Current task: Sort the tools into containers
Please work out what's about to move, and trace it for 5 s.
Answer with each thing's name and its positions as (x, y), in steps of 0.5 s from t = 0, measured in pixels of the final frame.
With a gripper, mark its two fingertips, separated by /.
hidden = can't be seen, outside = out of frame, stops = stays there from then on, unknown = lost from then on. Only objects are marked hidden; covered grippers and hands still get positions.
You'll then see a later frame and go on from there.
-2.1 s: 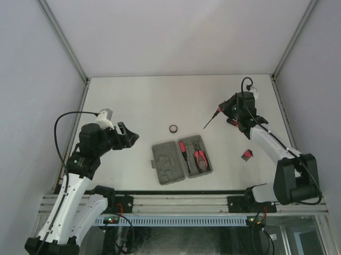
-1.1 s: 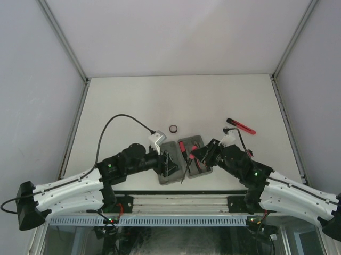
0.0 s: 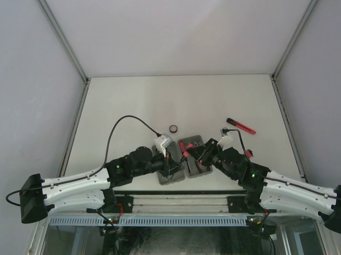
red-handled screwdriver: (185, 155) (175, 150) (164, 145) (164, 146) (160, 144) (163, 147) (166, 150) (169, 156) (171, 162) (172, 163) (179, 159)
robot's left gripper: (183, 166)/(183, 166) (171, 162)/(171, 162) (161, 155)/(161, 155) (161, 158)/(161, 158) (158, 156)/(158, 156) (160, 160)/(160, 160) (161, 163)/(161, 163) (165, 168)/(165, 168) (167, 172)/(167, 172) (166, 169)/(168, 172) (153, 156)/(159, 161)
robot's right gripper: (187, 150)/(189, 151) (198, 146)/(203, 146) (217, 139)/(225, 138) (211, 140)/(222, 135) (199, 147)/(208, 138) (187, 160)/(192, 147) (184, 158)/(186, 146) (176, 159)/(173, 148) (173, 163)/(170, 157) (174, 162)/(172, 159) (179, 159)/(179, 155)

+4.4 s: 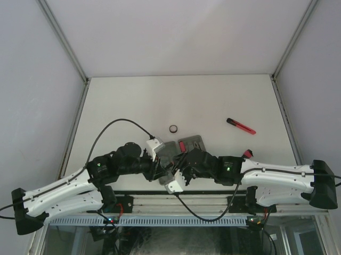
red-handled screwdriver: (172, 164) (179, 160) (179, 157) (172, 157) (164, 162) (161, 165) (160, 166) (161, 166) (161, 167) (164, 164) (178, 152)
robot's left gripper: (166, 171)/(168, 173) (156, 158)/(161, 164) (145, 148)/(151, 152) (150, 148)/(155, 152) (153, 146)/(158, 151) (158, 148)/(158, 148) (159, 149)/(159, 149) (159, 149)/(159, 149) (161, 150)/(161, 150) (159, 149)/(163, 152) (151, 147)/(159, 151)
robot's right gripper: (173, 162)/(172, 159) (178, 159)/(177, 155) (181, 161)/(183, 157) (170, 162)/(173, 159) (160, 166)/(163, 162) (158, 170)/(160, 166) (157, 172)/(162, 163) (160, 172)/(166, 164) (160, 172)/(165, 165) (164, 168)/(166, 165) (178, 155)/(181, 153)

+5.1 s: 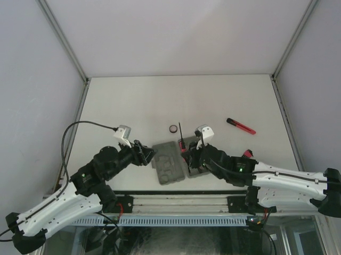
red-handled screwdriver: (183, 148) (195, 154) (194, 159) (193, 160) (193, 161) (193, 162) (193, 164) stops
robot's left gripper: (148, 147)/(157, 149) (147, 152)/(156, 153) (149, 162)/(156, 161) (152, 162)/(155, 162) stops
robot's right gripper: (183, 153)/(186, 151) (195, 157)/(198, 157) (193, 162)/(196, 161) (193, 162)/(195, 162) (193, 163)/(195, 162) (193, 165)/(196, 164) (193, 166)/(196, 165) (192, 166)/(195, 166) (190, 167)/(196, 166) (194, 164)/(198, 163) (193, 164)/(195, 164)

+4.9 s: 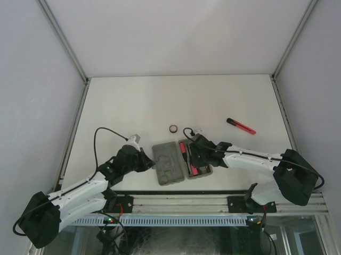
red-handled screwdriver: (193, 166) (193, 167) (193, 167) (192, 167) (192, 167) (192, 167) (191, 167) (190, 165) (190, 160) stops
robot's left gripper: (154, 163)/(154, 163) (154, 163)/(154, 163) (154, 163)/(154, 163) (152, 164)/(152, 164) (152, 164)/(152, 164) (152, 164)/(152, 164) (152, 164)/(152, 164) (152, 163)/(152, 163) (151, 160)/(153, 160) (146, 157)/(151, 156) (142, 153)/(149, 152)
robot's right gripper: (193, 164)/(195, 163) (193, 166)/(195, 165) (192, 163)/(195, 162) (192, 161)/(194, 160) (191, 162)/(192, 161) (191, 162)/(191, 162) (191, 164)/(192, 164) (190, 160)/(191, 160) (186, 153)/(191, 152) (189, 147)/(196, 146) (198, 150)/(207, 148)

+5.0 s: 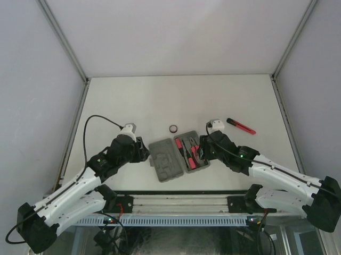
robot's left gripper: (142, 152)/(149, 152) (150, 139)/(158, 139) (161, 127)/(170, 128) (167, 122)/(177, 123) (168, 124)/(179, 126) (168, 127)/(178, 130) (169, 128)/(178, 130) (171, 127)/(177, 129) (163, 126)/(170, 127) (158, 151)/(165, 153) (155, 162)/(161, 164)
robot's right gripper: (199, 150)/(207, 149) (208, 153)/(219, 153) (210, 151)/(223, 153) (210, 150)/(225, 152) (210, 151)/(224, 153) (210, 152)/(224, 153) (210, 154)/(224, 156) (210, 154)/(224, 156) (210, 155)/(223, 156) (203, 168)/(217, 168) (206, 164)/(221, 164)

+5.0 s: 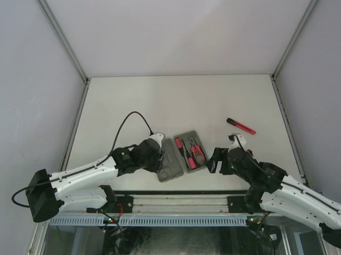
robot's left gripper: (155, 163)/(162, 166) (158, 168)/(165, 171) (161, 171)/(168, 174) (161, 172)/(168, 175) (159, 172)/(168, 176) (160, 167)/(170, 171) (161, 153)/(171, 156) (158, 155)/(165, 157) (159, 163)/(164, 164) (158, 164)/(161, 165) (158, 165)/(161, 166)
robot's right gripper: (206, 164)/(221, 164) (208, 165)/(223, 165) (208, 167)/(222, 167) (207, 168)/(222, 167) (207, 168)/(221, 167) (206, 167)/(221, 166) (208, 157)/(222, 158) (195, 162)/(205, 161) (177, 172)/(182, 171) (167, 171)/(170, 171) (166, 172)/(168, 172)

